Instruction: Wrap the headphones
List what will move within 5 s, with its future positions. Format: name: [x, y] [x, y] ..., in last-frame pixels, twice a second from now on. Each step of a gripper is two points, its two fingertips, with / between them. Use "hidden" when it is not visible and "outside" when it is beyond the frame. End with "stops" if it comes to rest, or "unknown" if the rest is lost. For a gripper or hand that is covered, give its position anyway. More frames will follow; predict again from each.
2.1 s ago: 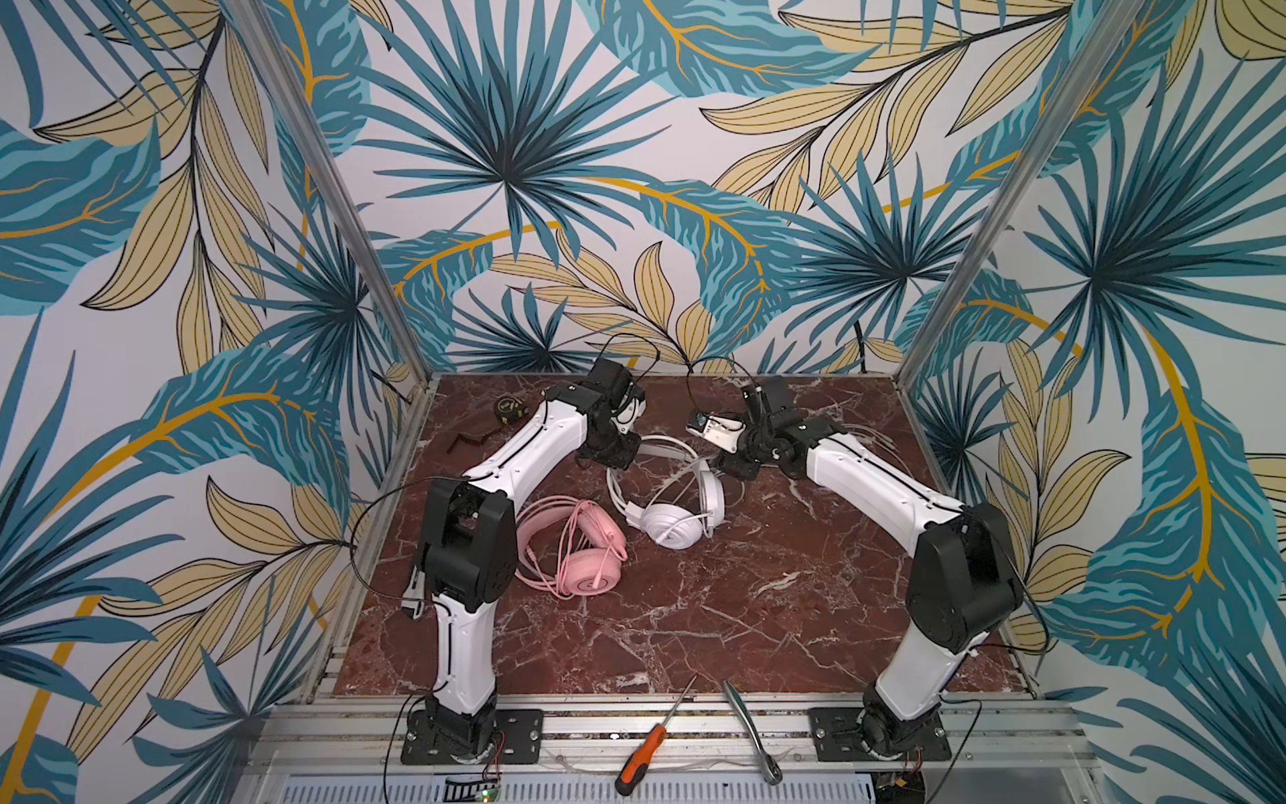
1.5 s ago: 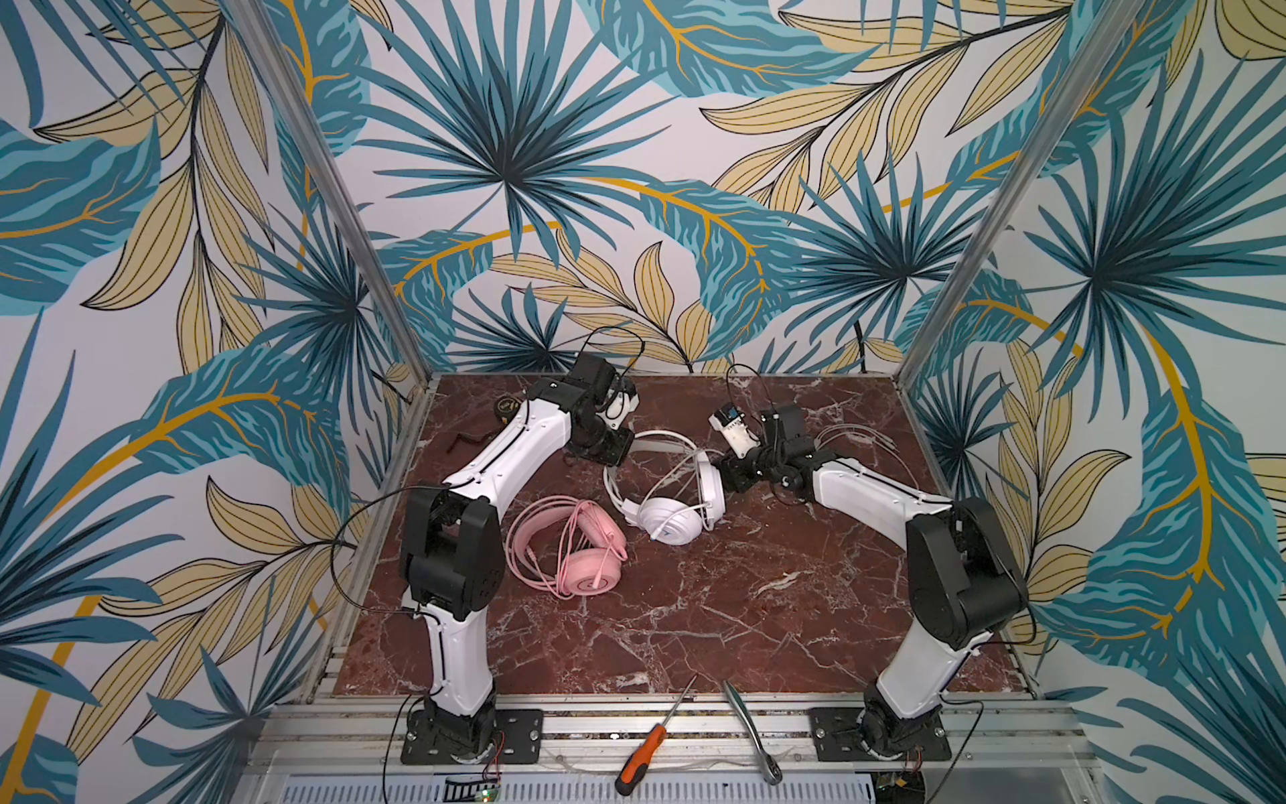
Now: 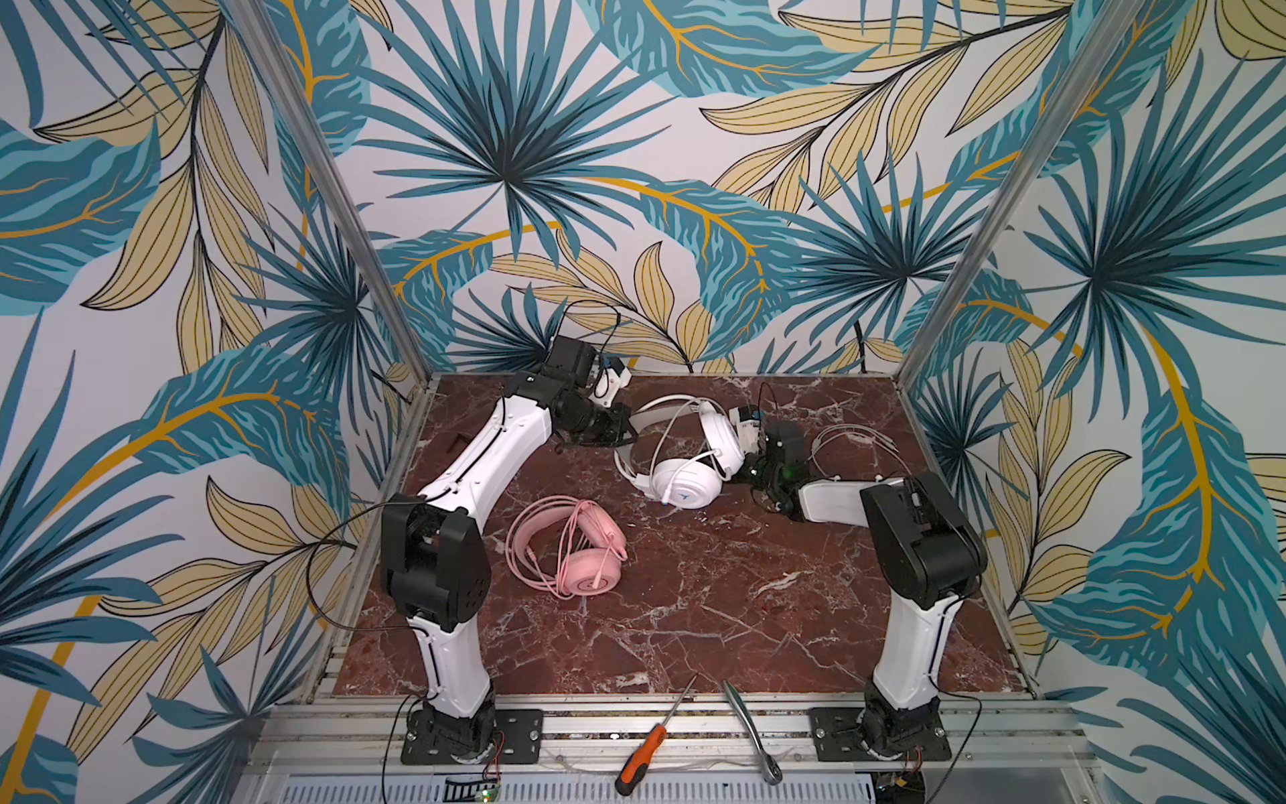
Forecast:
white headphones with cable: [681, 454] [683, 446] [669, 420] [665, 409] [660, 412] [657, 425] [654, 437] [651, 438] [633, 414] stops
left gripper: [629, 438]/[635, 428] [631, 436]/[637, 426] [611, 424]/[615, 414] [604, 422]/[608, 412] [600, 428]/[605, 418] [598, 436]/[604, 426] [594, 445]/[600, 434] [591, 446]/[597, 436] [577, 434]/[583, 424] stops
right gripper: [719, 474]/[719, 480] [715, 476]/[715, 482] [705, 470]/[705, 476] [703, 474]/[704, 480] [697, 496]/[699, 503] [686, 515]/[690, 521] [681, 523]/[686, 529] [673, 523]/[677, 529] [677, 547]/[681, 553] [685, 547]/[689, 553] [717, 515]/[723, 519]

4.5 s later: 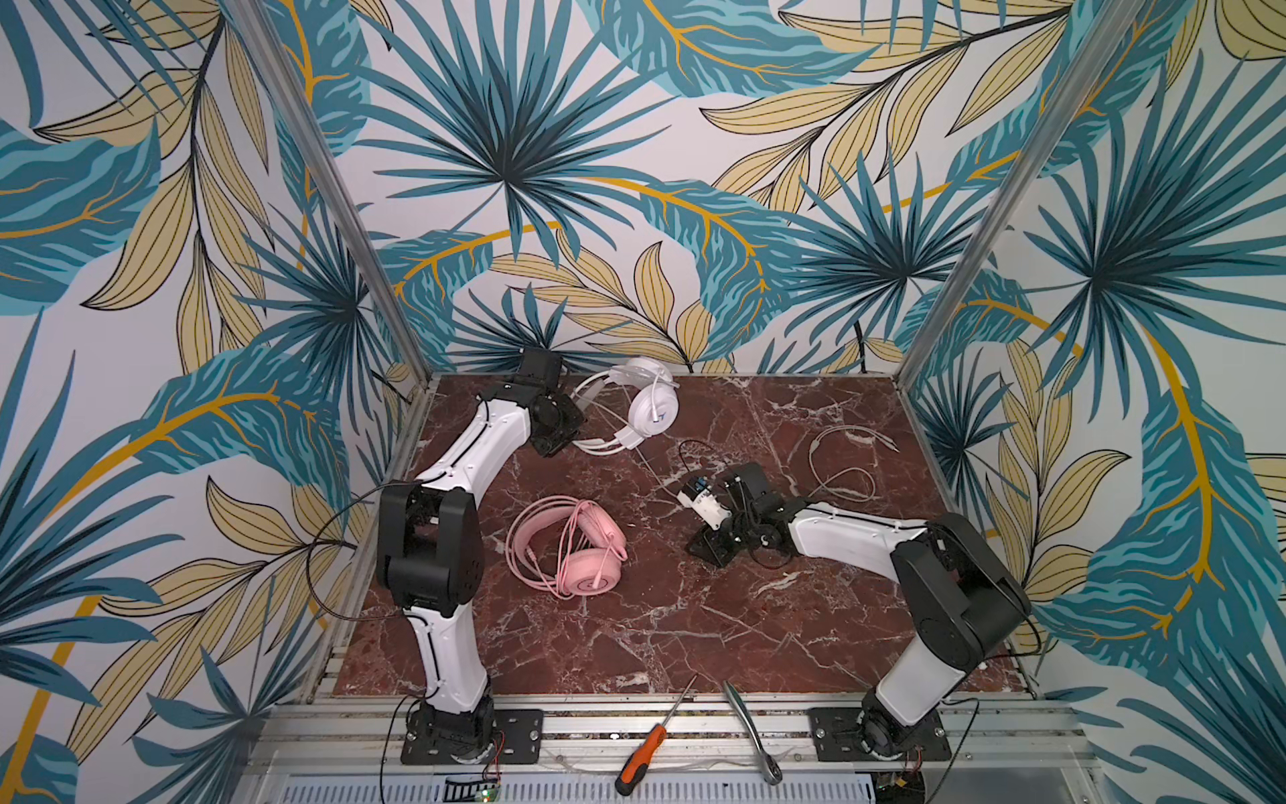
white headphones with cable: [629, 406] [629, 406] [631, 406] [633, 408] [630, 425] [622, 461] [629, 486] [641, 498] [653, 502] [667, 505] [672, 506]
left gripper: [573, 428]/[581, 418] [573, 428]/[581, 418] [575, 428]/[583, 418] [575, 427]/[582, 416] [571, 428]/[578, 419] [567, 440]/[576, 432] [582, 450]/[592, 442] [606, 451]/[616, 443] [621, 452]/[631, 444] [631, 454]/[641, 446] [634, 456]/[644, 448]
right gripper: [685, 547]/[689, 553] [717, 515]/[723, 519] [729, 523]/[735, 527] [733, 517]/[739, 521] [764, 514]/[770, 518] [797, 508]/[803, 512] [784, 485]/[788, 490] [741, 455]/[744, 461] [715, 446]/[717, 452] [703, 448]/[705, 454] [705, 477]/[705, 483]

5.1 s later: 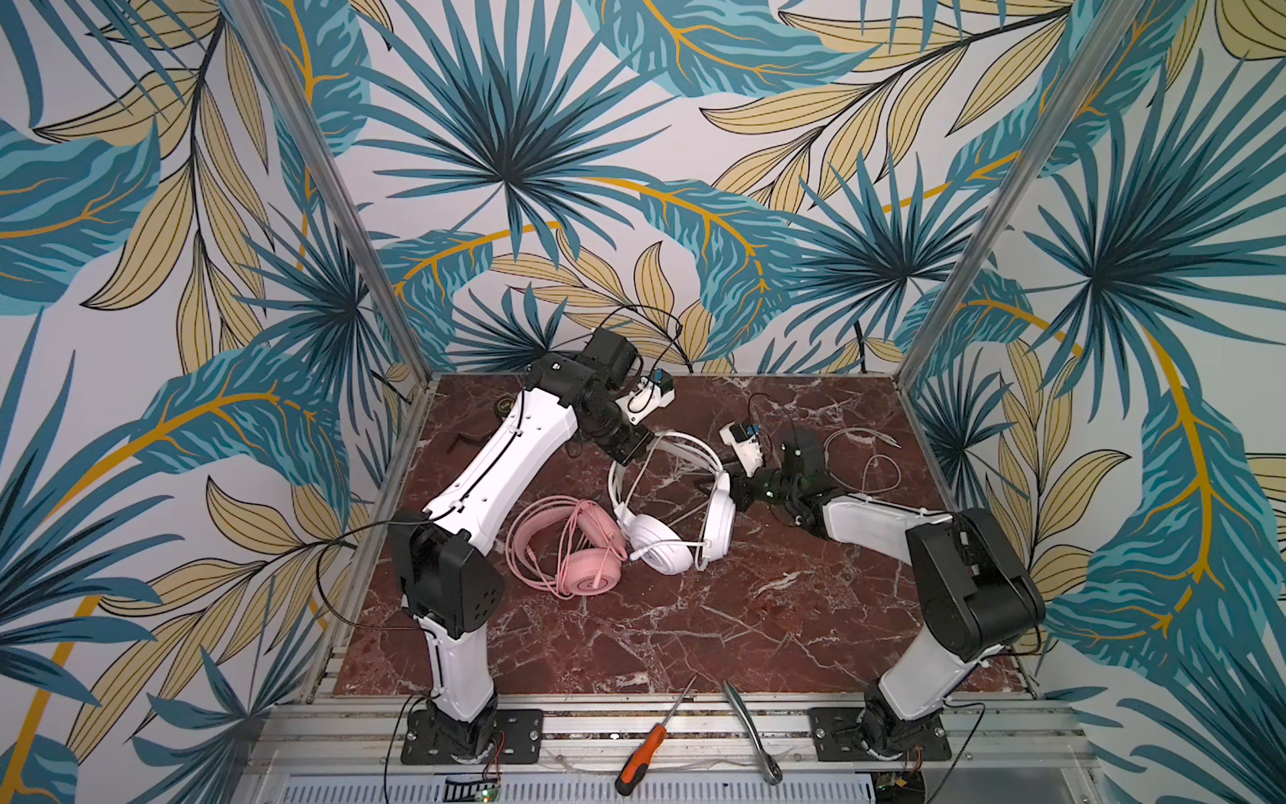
white headphones with cable: [673, 507] [673, 507] [673, 507] [667, 509] [663, 501] [671, 488] [679, 487] [679, 492] [671, 494] [651, 501] [638, 503]
right gripper: [705, 482]/[705, 488] [679, 476]/[679, 482] [673, 460]/[671, 466] [697, 444]/[695, 450] [719, 443]/[719, 449] [715, 453]/[715, 459] [702, 456]/[702, 462] [687, 450]/[687, 456] [693, 447]/[693, 453] stops

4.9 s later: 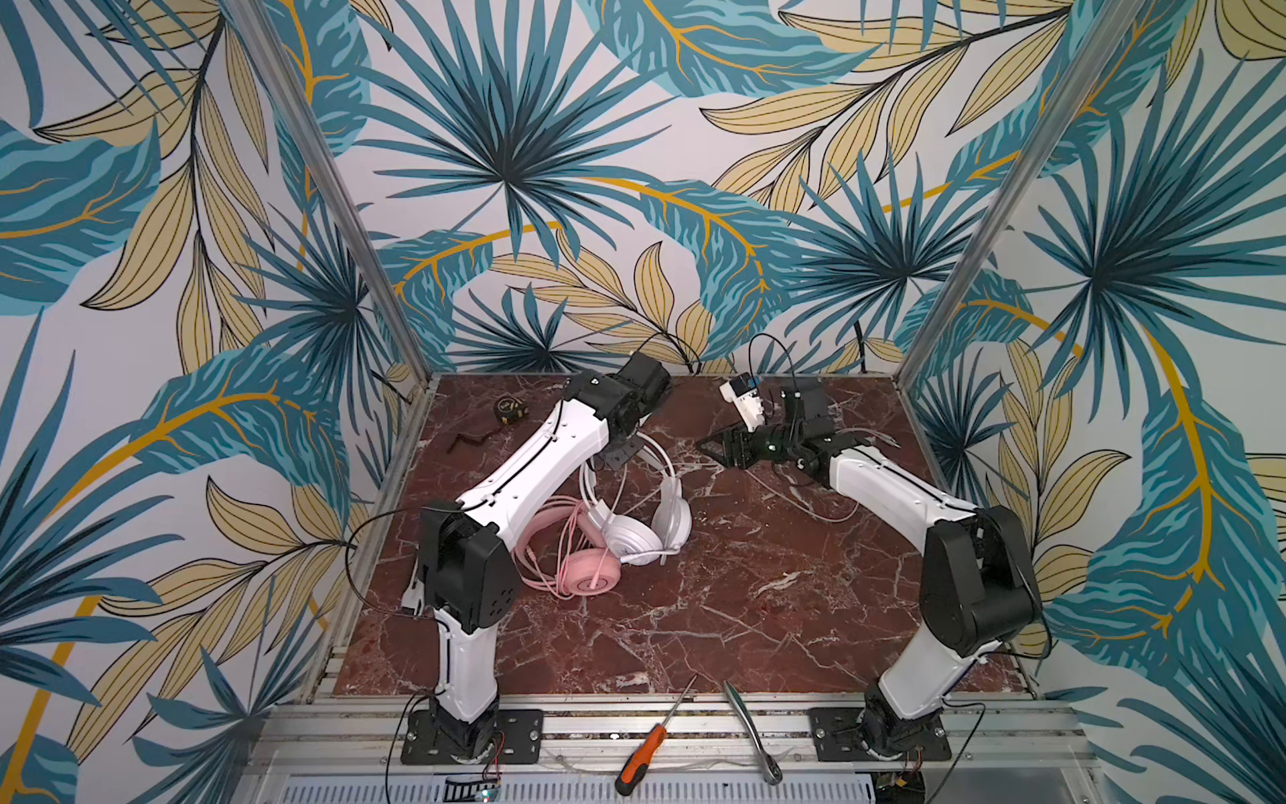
white headphones with cable: [637, 505] [641, 498] [651, 492] [655, 491] [651, 486] [649, 483] [649, 476] [652, 471] stops
left gripper: [611, 456]/[623, 450] [623, 452]/[635, 446] [630, 448]/[642, 442] [631, 448]/[643, 442] [628, 446]/[640, 440] [621, 442]/[634, 436] [616, 436]/[628, 429] stops
right gripper: [695, 442]/[695, 448] [691, 432]/[691, 438] [668, 443]/[668, 449] [648, 444]/[648, 450] [662, 440]/[662, 447] [680, 442]/[680, 448] [699, 444]/[699, 450] [713, 454]/[713, 460] [701, 463]/[701, 469] stops

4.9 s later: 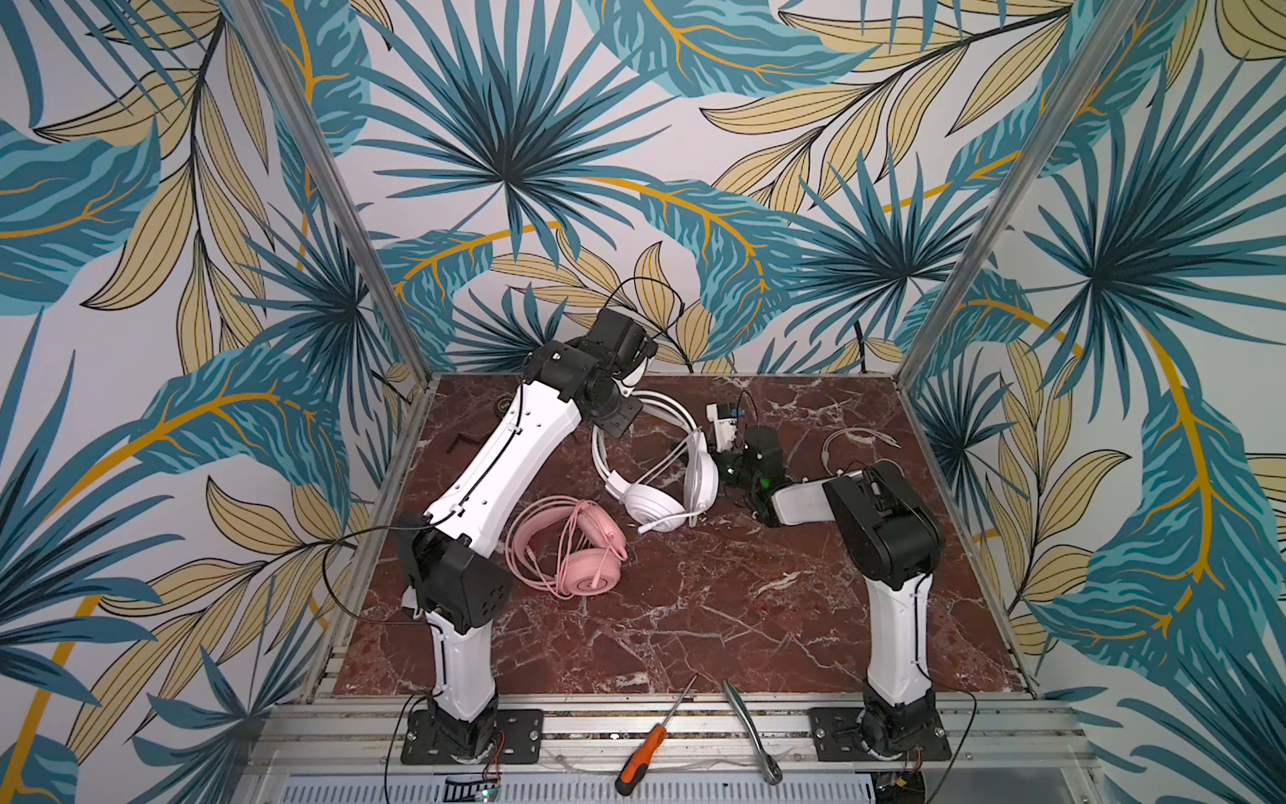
white headphones with cable: [657, 468] [659, 462] [671, 436] [689, 420] [688, 415] [685, 408] [683, 398] [683, 398] [677, 416] [674, 437] [670, 458]
left gripper: [617, 428]/[629, 420] [615, 424]/[627, 416] [614, 408]/[622, 397] [627, 408]/[631, 396] [626, 407]/[630, 395] [623, 406]/[627, 394] [623, 404]/[627, 392] [623, 404]/[627, 392] [623, 418]/[631, 408] [623, 436]/[633, 428] [621, 455]/[631, 447]
right gripper: [691, 460]/[691, 466] [695, 476]/[695, 482] [700, 480]/[700, 486] [697, 472]/[695, 478] [692, 470]/[690, 476] [685, 470]/[683, 476] [677, 478]/[675, 484] [675, 478]/[673, 484] [683, 490]/[683, 496] [687, 505]/[688, 511] [684, 520]/[687, 526]

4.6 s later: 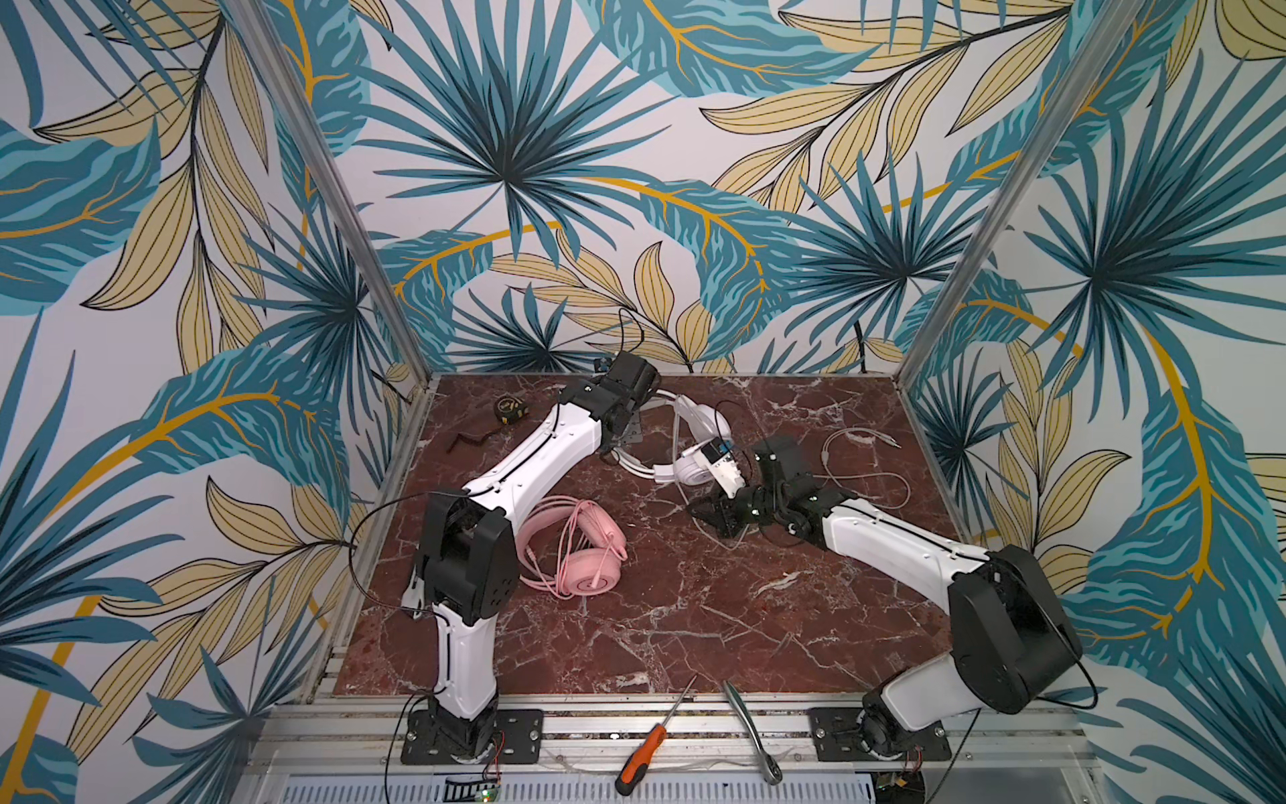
white headphones with cable: [673, 440] [670, 461] [667, 470] [667, 466] [667, 466] [667, 465] [667, 464] [667, 464] [667, 470] [677, 483] [682, 492]
left gripper: [623, 438]/[633, 430] [621, 457]/[631, 449] [619, 468]/[629, 460] [617, 466]/[627, 458] [617, 466]/[627, 458] [617, 466]/[627, 458] [616, 466]/[626, 458] [615, 464]/[625, 456] [619, 466]/[629, 458] [630, 468]/[640, 460] [639, 468]/[649, 460]
right gripper: [687, 507]/[689, 513] [684, 522]/[687, 528] [681, 537]/[685, 543] [691, 545]/[696, 551] [710, 547]/[716, 551] [721, 550]/[727, 554] [725, 552]/[731, 556] [727, 555]/[733, 559] [720, 512]/[726, 516] [714, 467]/[720, 471] [710, 444]/[716, 448]

